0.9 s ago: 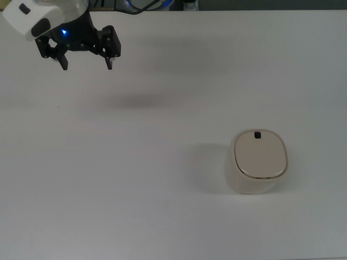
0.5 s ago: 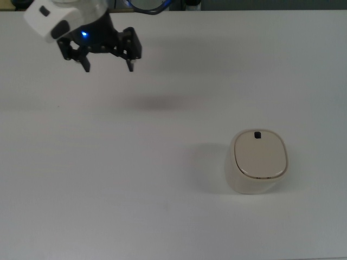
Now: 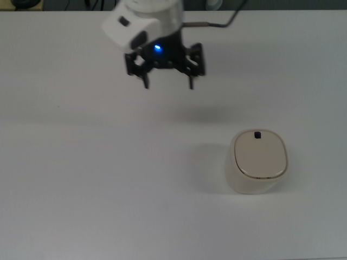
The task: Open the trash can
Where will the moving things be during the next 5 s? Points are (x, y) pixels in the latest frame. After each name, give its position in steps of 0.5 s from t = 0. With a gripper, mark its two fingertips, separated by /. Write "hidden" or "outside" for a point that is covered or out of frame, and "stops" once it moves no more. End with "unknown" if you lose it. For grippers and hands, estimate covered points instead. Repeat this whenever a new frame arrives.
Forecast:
gripper: (150, 85)/(190, 85) (203, 114)/(236, 113) (235, 129)/(246, 129) (265, 143)/(266, 143) (268, 142)/(268, 142) (265, 143)/(265, 143) (247, 122)/(247, 122) (169, 82)/(176, 82) (107, 69)/(137, 66) (96, 67)/(137, 64) (90, 61)/(131, 59)

